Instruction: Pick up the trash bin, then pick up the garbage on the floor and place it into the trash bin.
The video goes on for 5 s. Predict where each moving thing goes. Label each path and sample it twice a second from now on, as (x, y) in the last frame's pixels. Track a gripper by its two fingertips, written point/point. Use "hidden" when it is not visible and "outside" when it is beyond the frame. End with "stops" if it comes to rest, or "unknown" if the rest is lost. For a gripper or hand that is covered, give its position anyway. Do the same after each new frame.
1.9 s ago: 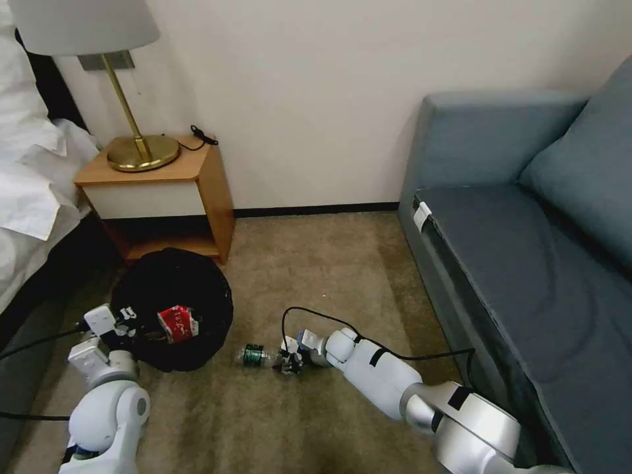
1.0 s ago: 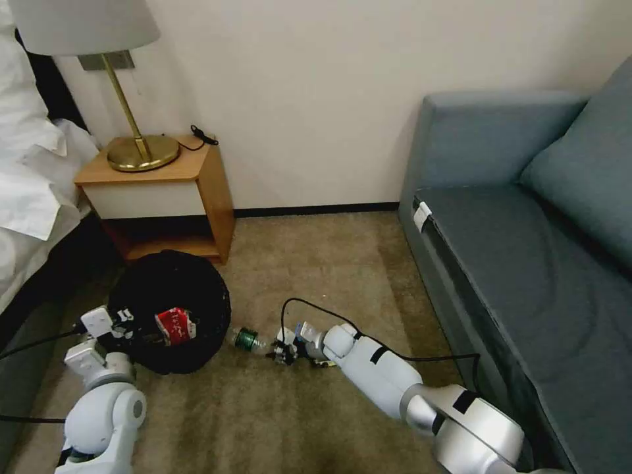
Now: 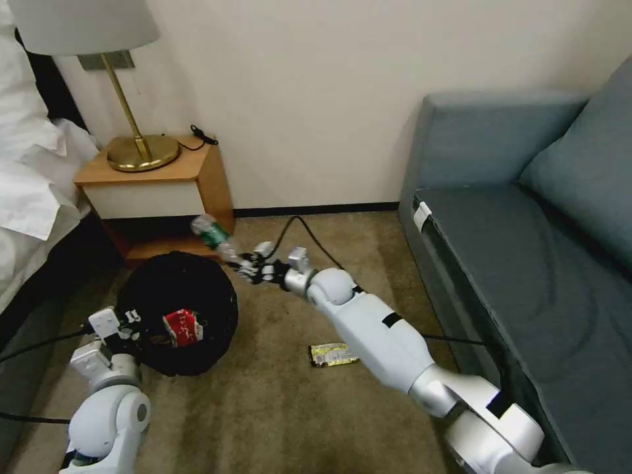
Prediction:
trash bin with black liner: (178, 313) (178, 313) (180, 313) (180, 314) (177, 313) (176, 320) (175, 323) (177, 327) (175, 330) stops
plastic bottle with green label: (217, 240) (184, 256) (181, 282) (178, 331) (176, 329) (175, 337) (173, 341) (175, 345) (174, 348) stops
yellow and silver wrapper: (341, 354) (341, 354) (341, 354) (341, 354) (341, 354) (341, 354) (341, 354) (340, 359) (338, 364) stops
red wrapper: (183, 328) (184, 326) (186, 327) (184, 326) (182, 324) (182, 332) (180, 335) (182, 338) (180, 342) stops
robot's left gripper: (127, 302)/(130, 301) (129, 301)/(132, 300) (131, 301)/(133, 300) (129, 303)/(131, 302) (126, 302)/(129, 300) (125, 309)/(127, 308) (124, 311)/(127, 310) (125, 315)/(128, 314) (124, 318)/(126, 316) (123, 321)/(126, 320) (120, 322)/(123, 320)
robot's right gripper: (234, 256)/(227, 263) (196, 286)/(187, 295) (205, 292)/(191, 306) (227, 283)/(201, 311) (313, 304)/(296, 333) (339, 341)/(322, 367) (351, 348)/(334, 373) (352, 350)/(340, 370) (351, 357)/(348, 361) (350, 362)/(350, 362) (351, 362)/(351, 362)

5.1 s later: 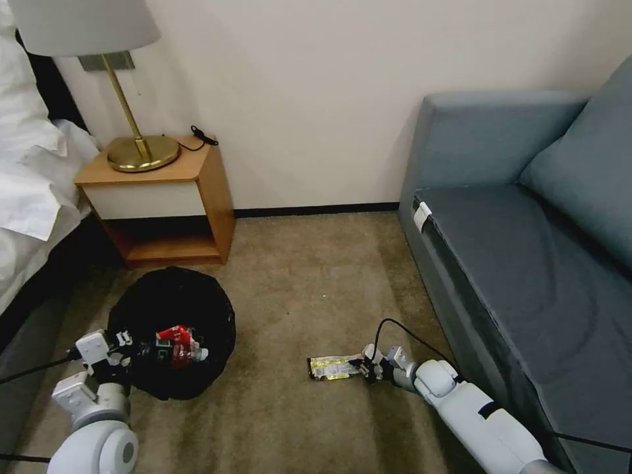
trash bin with black liner: (172, 333) (170, 331) (172, 329) (174, 330) (174, 329) (175, 328) (175, 327) (174, 328) (175, 330) (177, 329) (180, 323)
plastic bottle with green label: (171, 352) (170, 350) (171, 348) (173, 348) (173, 347) (174, 345) (174, 345) (174, 345) (174, 347) (176, 347) (180, 341)
yellow and silver wrapper: (340, 366) (341, 364) (341, 365) (341, 365) (340, 364) (339, 363) (338, 360) (335, 355) (325, 339) (302, 298) (262, 289)
red wrapper: (177, 345) (176, 343) (177, 341) (178, 342) (179, 340) (179, 339) (180, 338) (180, 340) (181, 340) (183, 340) (187, 334)
robot's left gripper: (120, 321)/(123, 320) (119, 320)/(122, 318) (122, 317)/(125, 316) (123, 319)/(125, 318) (124, 318)/(127, 316) (125, 315)/(128, 314) (124, 316)/(127, 315) (124, 317)/(127, 316) (124, 318)/(126, 317) (126, 318)/(128, 317) (136, 310)/(139, 309)
robot's right gripper: (351, 362)/(351, 362) (356, 352)/(351, 364) (364, 350)/(354, 379) (366, 347)/(354, 376) (365, 349)/(355, 377) (365, 351)/(355, 376) (360, 360)/(356, 369) (356, 361)/(356, 361) (354, 359)/(353, 359) (329, 310)/(329, 310) (248, 280)/(248, 280)

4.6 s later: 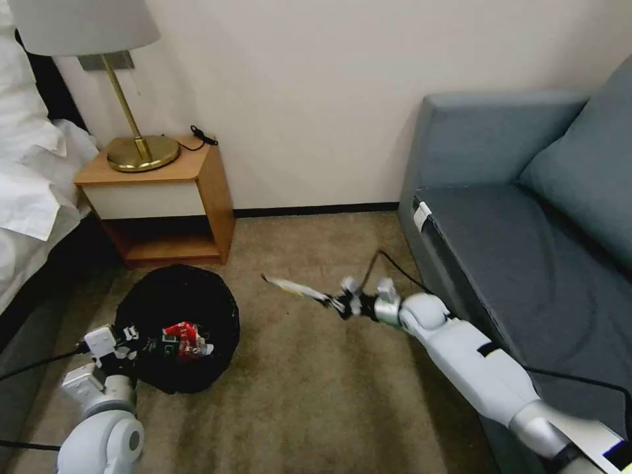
trash bin with black liner: (178, 329) (181, 322) (185, 314) (187, 310) (188, 308) (190, 307) (182, 318) (177, 323) stops
plastic bottle with green label: (176, 347) (181, 340) (186, 334) (189, 329) (190, 327) (191, 330) (180, 337) (178, 334) hidden hidden hidden
yellow and silver wrapper: (297, 289) (254, 289) (210, 288) (185, 296) (190, 312) (192, 312) (182, 322) (178, 324) stops
red wrapper: (184, 340) (188, 333) (192, 326) (195, 320) (198, 316) (202, 311) hidden hidden hidden hidden hidden
robot's left gripper: (127, 317)/(129, 316) (138, 309)/(141, 307) (138, 304)/(141, 303) (135, 300)/(138, 299) (135, 302)/(137, 301) (141, 309)/(143, 308) (133, 323)/(134, 321) (123, 330)/(135, 317) (91, 310)/(133, 288) (114, 277)/(164, 263) (120, 276)/(170, 264)
robot's right gripper: (319, 299)/(319, 299) (234, 280)/(234, 280) (203, 303)/(203, 303) (216, 302)/(209, 310) (238, 271)/(217, 292) (327, 252)/(303, 267) (371, 248)/(345, 260) (371, 247)/(345, 259) (374, 239)/(346, 247) (392, 243)/(360, 244) (390, 251)/(358, 249)

